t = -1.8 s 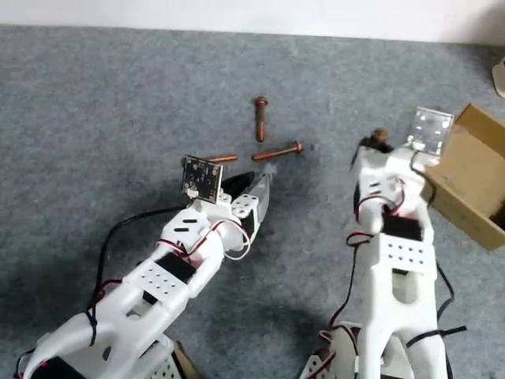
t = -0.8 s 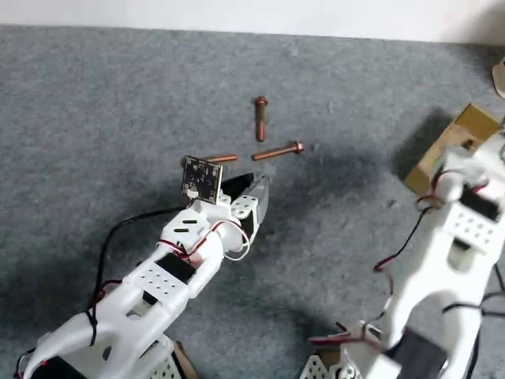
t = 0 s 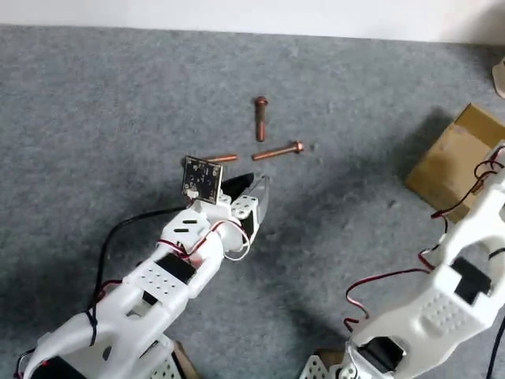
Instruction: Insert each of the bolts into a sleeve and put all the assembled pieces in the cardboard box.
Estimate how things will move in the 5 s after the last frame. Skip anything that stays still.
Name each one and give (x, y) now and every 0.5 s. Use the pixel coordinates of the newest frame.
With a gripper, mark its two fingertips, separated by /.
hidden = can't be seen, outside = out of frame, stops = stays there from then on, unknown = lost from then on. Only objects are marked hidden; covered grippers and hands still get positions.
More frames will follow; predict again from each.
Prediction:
left gripper: (252, 175)/(266, 175) (252, 175)/(266, 175) (252, 175)/(266, 175) (251, 175)/(265, 175) (249, 173)/(263, 173) (233, 167)/(247, 164) (196, 153)/(211, 144) (160, 140)/(175, 124) (150, 151)/(164, 134) (152, 169)/(166, 153) (150, 193)/(163, 175)
right gripper: outside outside outside outside outside (442, 147)/(479, 160) (403, 142)/(444, 151) (364, 138)/(409, 143) (334, 133)/(380, 136) (329, 139)/(376, 140) (335, 139)/(382, 141)

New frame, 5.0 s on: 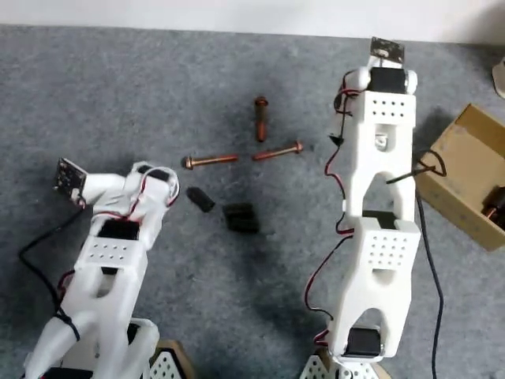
copper bolt: (209, 160) (209, 160) (209, 160) (209, 160) (209, 160) (209, 160) (209, 160) (209, 163) (205, 175) (190, 177) (161, 180)
left gripper: (150, 193)/(163, 175) (157, 197)/(168, 177) (174, 189)/(184, 167) (189, 184)/(198, 160) (188, 174)/(195, 151) (185, 174)/(193, 151) (189, 175)/(194, 152) (191, 177)/(194, 158) (189, 180)/(191, 172) (174, 178)/(176, 170) (144, 179)/(146, 171)
right gripper: (335, 139)/(382, 141) (329, 140)/(376, 141) (327, 143)/(374, 143) (326, 145)/(372, 144) (331, 140)/(376, 141) (331, 140)/(377, 141) (333, 137)/(378, 140) (333, 137)/(378, 140) (333, 137)/(378, 140) (328, 140)/(373, 140) (312, 145)/(356, 140)

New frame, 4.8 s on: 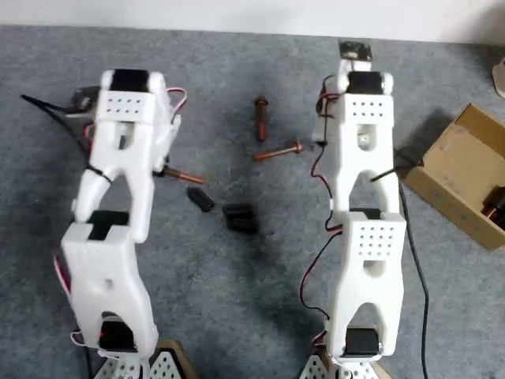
copper bolt: (177, 174) (136, 189) (94, 205) (43, 240) hidden hidden hidden hidden hidden hidden hidden
left gripper: (160, 173)/(163, 165) (119, 188)/(121, 180) (75, 205)/(78, 195) (22, 240)/(24, 231) outside outside outside outside outside outside outside
right gripper: (320, 143)/(365, 140) (301, 149)/(344, 140) (277, 163)/(319, 148) (236, 216)/(268, 186) (203, 227)/(230, 195) (195, 224)/(220, 195) (192, 217)/(216, 189) (192, 204)/(217, 178) (191, 206)/(215, 182) (191, 204)/(210, 186) (190, 195)/(205, 184)

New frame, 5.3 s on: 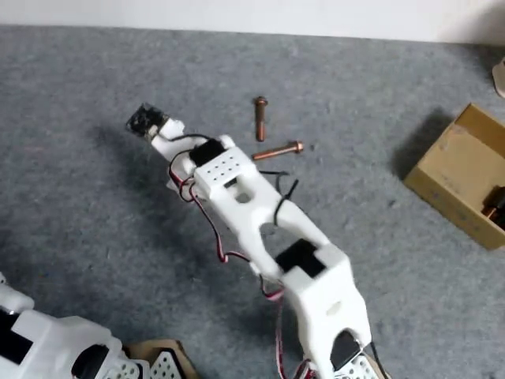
copper bolt: hidden (46, 294) (73, 272) (87, 259) (96, 224) (136, 168) (184, 146) (201, 143) (212, 144) (224, 146) (250, 156)
black sleeve: hidden hidden (275, 212) (302, 240) (311, 240) (301, 226) (293, 225) (292, 215) (293, 202) (287, 196) (271, 201)
left gripper: outside (27, 291)/(32, 282) (56, 264)/(63, 256) (73, 247)/(82, 241) (85, 213)/(95, 209) (130, 163)/(142, 162) (178, 140)/(191, 140) (196, 137)/(209, 136) (206, 137)/(220, 135) (216, 138)/(232, 136) (238, 148)/(253, 146)
right gripper: (189, 189)/(204, 178) (213, 189)/(229, 177) (261, 212)/(277, 199) (287, 237)/(304, 226) (296, 232)/(313, 224) (286, 216)/(304, 206) (278, 216)/(295, 205) (279, 205)/(296, 196) (281, 191)/(298, 183) (276, 184)/(293, 177) (259, 192)/(275, 182)

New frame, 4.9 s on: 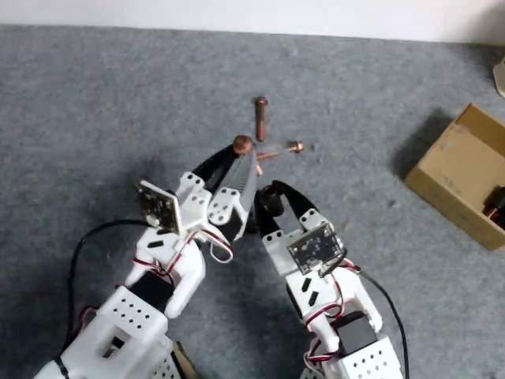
copper bolt: (250, 156) (250, 155) (225, 143) (243, 149) (241, 155) (245, 162) (248, 166) (250, 166) (255, 170) (256, 176) (261, 183)
left gripper: (238, 148)/(253, 147) (236, 146)/(252, 143) (210, 133)/(223, 125) (228, 138)/(240, 130) (226, 143)/(239, 135) (231, 150)/(244, 142) (234, 153)/(248, 147) (237, 154)/(251, 148) (242, 158)/(256, 153) (244, 165)/(259, 161) (249, 174)/(281, 180)

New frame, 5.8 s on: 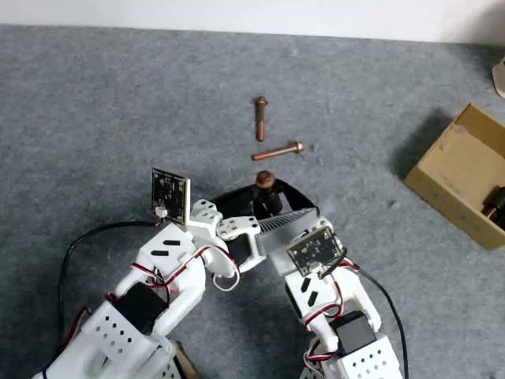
copper bolt: (269, 194) (287, 196) (311, 196) (350, 199) (391, 193) (432, 186) hidden hidden hidden hidden hidden
black sleeve: (271, 200) (288, 198) (311, 198) (333, 203) hidden hidden hidden hidden hidden hidden hidden
left gripper: (257, 188)/(317, 209) (235, 172)/(294, 186) (224, 167)/(283, 177) (224, 168)/(284, 178) (224, 169)/(284, 179) stops
right gripper: (258, 189)/(275, 180) (273, 187)/(292, 175) (298, 188)/(318, 178) (337, 189)/(358, 186) (378, 186)/(399, 186) (419, 182)/(441, 187) (451, 178)/(472, 186) (476, 174)/(496, 185) (479, 181)/(499, 193) (483, 189)/(502, 201) (485, 193)/(503, 206)

